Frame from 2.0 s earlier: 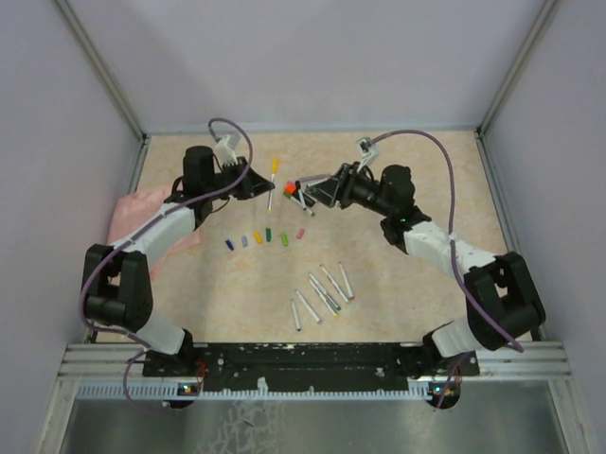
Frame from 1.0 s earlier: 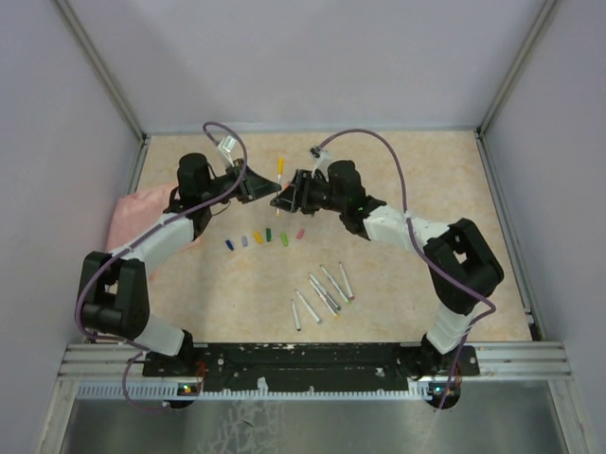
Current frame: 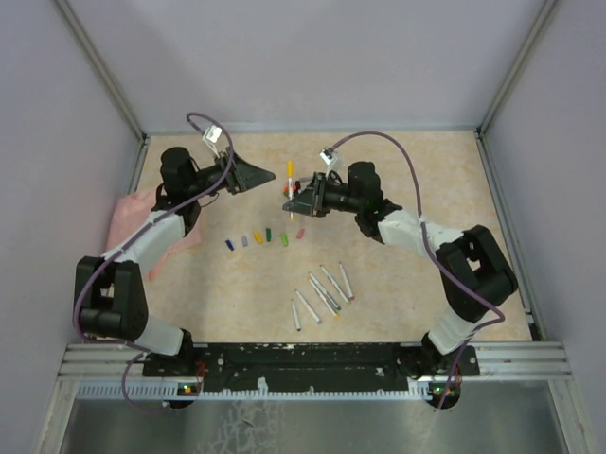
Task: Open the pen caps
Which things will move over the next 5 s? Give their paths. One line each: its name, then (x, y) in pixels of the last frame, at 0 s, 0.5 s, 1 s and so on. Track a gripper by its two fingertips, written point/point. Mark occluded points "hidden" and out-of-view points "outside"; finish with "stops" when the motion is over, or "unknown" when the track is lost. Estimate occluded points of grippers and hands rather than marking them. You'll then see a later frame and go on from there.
white pen with yellow tip: (291, 197) (294, 201) (297, 205) (301, 206) (309, 205) (312, 212) (320, 223) (337, 224) (348, 227) (353, 227) (357, 233)
yellow pen cap: (290, 168) (291, 172) (294, 176) (297, 178) (303, 178) (299, 157) (286, 136) (269, 170) hidden hidden hidden
robot's left gripper: (267, 178)/(274, 176) (291, 171)/(299, 171) (303, 174)/(303, 174) (306, 173)/(307, 173) (312, 171)/(312, 171) (306, 139)/(307, 139) (294, 121)/(294, 121) (270, 167)/(270, 166) (289, 196)/(289, 197) (291, 217)/(292, 217) (295, 220)/(296, 220)
robot's right gripper: (284, 207)/(285, 207) (288, 213)/(289, 213) (291, 216)/(292, 216) (294, 206)/(298, 203) (297, 203)/(297, 203) (301, 216)/(302, 216) (309, 223)/(310, 222) (331, 226)/(332, 226) (341, 229)/(342, 229) (346, 226)/(347, 226) (350, 233)/(351, 233)

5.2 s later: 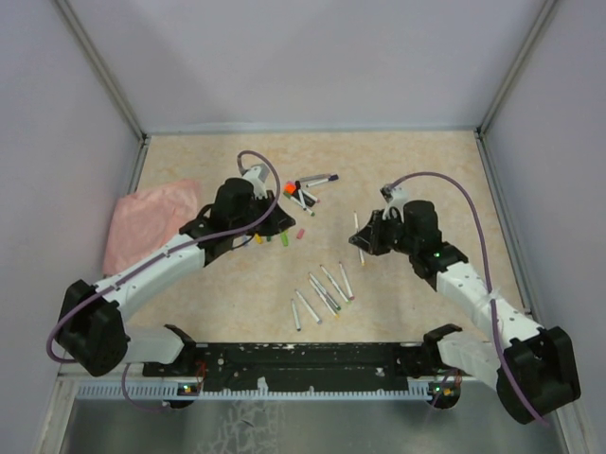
white pen with yellow tip: (360, 238) (364, 239) (369, 239) (367, 240) (367, 249) (363, 253) (362, 260) (363, 268) (359, 271) stops
yellow pen cap: hidden hidden hidden (310, 234) (318, 228) (324, 229) stops
robot's left gripper: (293, 222)/(293, 222) (290, 206)/(290, 206) (300, 216)/(301, 216) (315, 235)/(316, 235) (323, 227)/(324, 227) (324, 229)/(328, 229) (322, 227)/(330, 227) (293, 204)/(309, 205) (272, 211)/(294, 213) (264, 214)/(288, 215) (250, 206)/(279, 207)
robot's right gripper: (352, 238)/(353, 238) (358, 238)/(359, 238) (363, 240)/(365, 240) (361, 239)/(362, 239) (363, 247)/(364, 247) (359, 253)/(360, 253) (356, 259)/(358, 259) (357, 270)/(359, 270) (356, 270)/(361, 270) (353, 248)/(359, 247) (324, 212)/(329, 211)

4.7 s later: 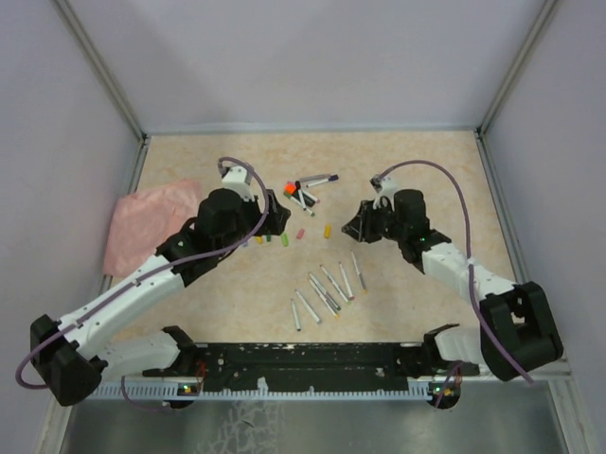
white pen with black cap: (301, 195) (301, 195) (301, 195) (301, 195) (301, 196) (299, 198) (294, 201) stops
robot's left gripper: (260, 209)/(288, 210) (233, 203)/(260, 201) (228, 210)/(254, 206) (228, 211)/(254, 207) (226, 211)/(252, 207) (227, 212)/(253, 208) stops
robot's right gripper: (343, 228)/(348, 227) (307, 195)/(313, 195) (297, 194)/(301, 194) (299, 196)/(303, 196) (299, 198)/(301, 198) (298, 199)/(299, 198) (294, 206)/(295, 206) (295, 213)/(299, 212) (296, 205)/(301, 203) (302, 208)/(307, 205) (309, 211)/(311, 210)

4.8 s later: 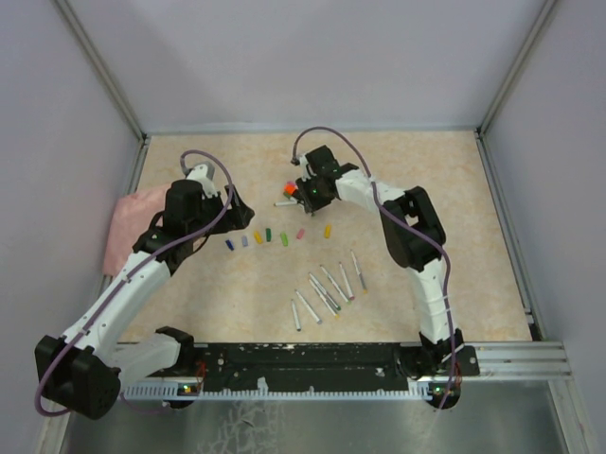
white pen with green tip: (302, 206) (315, 208) (351, 218) (359, 227) (362, 230) (362, 230) (367, 235) (362, 233) (359, 228) (356, 230) (352, 230)
green pen cap: (288, 196) (302, 195) (340, 203) (348, 212) (350, 214) (353, 214) (359, 218) (357, 212) (355, 205) stops
white pen with black cap: (291, 202) (297, 201) (320, 198) stops
black highlighter with orange cap: (300, 195) (310, 190) (318, 186) stops
white pen with magenta cap: (304, 192) (312, 185) (318, 181) stops
robot's left gripper: (226, 216)/(252, 212) (228, 216)/(253, 212) (234, 220)/(258, 216) (235, 222)/(259, 218) (242, 212)/(265, 209) (246, 217)/(268, 213) (265, 227)/(279, 223) (274, 228)/(284, 226) (269, 231)/(282, 231) (276, 221)/(291, 224) (289, 224)/(298, 222)
robot's right gripper: (306, 212)/(310, 210) (320, 214)/(322, 212) (356, 226)/(358, 225) (362, 237)/(371, 233) (355, 228)/(364, 224) (360, 228)/(361, 227) (368, 230)/(370, 230) (363, 231)/(365, 230) (356, 224)/(358, 224) (356, 225)/(358, 225) (352, 229)/(354, 229)

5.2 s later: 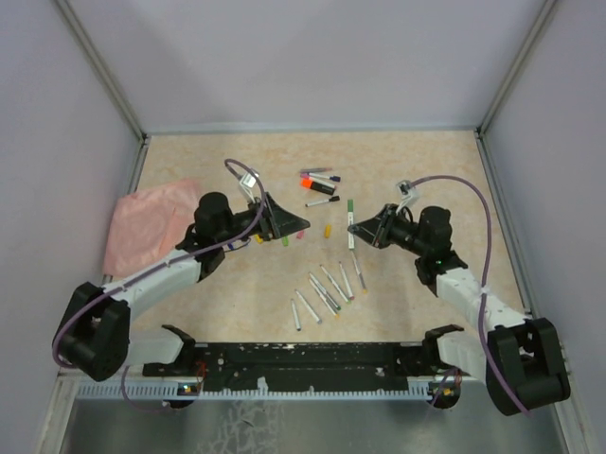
white pen with green tip: (351, 229) (344, 231) (341, 233) (339, 235) (338, 238) (338, 239) (337, 235) (336, 228) (337, 237) (354, 241) (365, 253)
green pen cap: (350, 205) (343, 207) (339, 209) (337, 211) (336, 214) (335, 215) (334, 202) (331, 174) (302, 143) (307, 192) (317, 221)
robot's left gripper: (299, 225)/(309, 224) (321, 211)/(331, 211) (332, 204)/(341, 203) (342, 209)/(342, 209) (341, 212)/(341, 212) (340, 209)/(340, 209) (337, 200)/(337, 200) (331, 167)/(331, 167) (304, 118)/(304, 118) (308, 187)/(308, 187) (320, 227)/(320, 227)
robot's right gripper: (350, 227)/(351, 227) (344, 229)/(345, 229) (338, 231)/(339, 230) (336, 234)/(336, 233) (332, 234)/(335, 233) (324, 237)/(325, 237) (323, 232)/(323, 231) (323, 229)/(323, 229) (322, 245)/(323, 245) (346, 239)/(348, 239) (366, 260)/(368, 260)

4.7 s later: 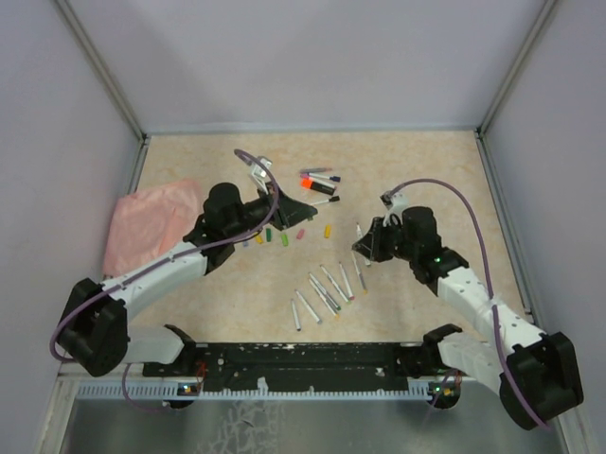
white pen with green tip: (363, 244) (367, 259) (371, 274) stops
green pen cap: (310, 217) (322, 224) (334, 232) (341, 224) stops
robot's left gripper: (314, 208)/(314, 208) (324, 235)/(324, 235) (339, 228)/(339, 228) (348, 221)/(348, 221) (343, 223)/(344, 223) (339, 225)/(347, 226) (330, 206)/(344, 210) (312, 189)/(329, 204) (306, 188)/(315, 196) (311, 201)/(320, 209) (312, 201)/(316, 205)
robot's right gripper: (356, 245)/(357, 245) (370, 269)/(372, 268) (369, 273)/(373, 272) (366, 268)/(375, 267) (362, 244)/(390, 245) (361, 239)/(386, 243) (358, 239)/(382, 241) stops

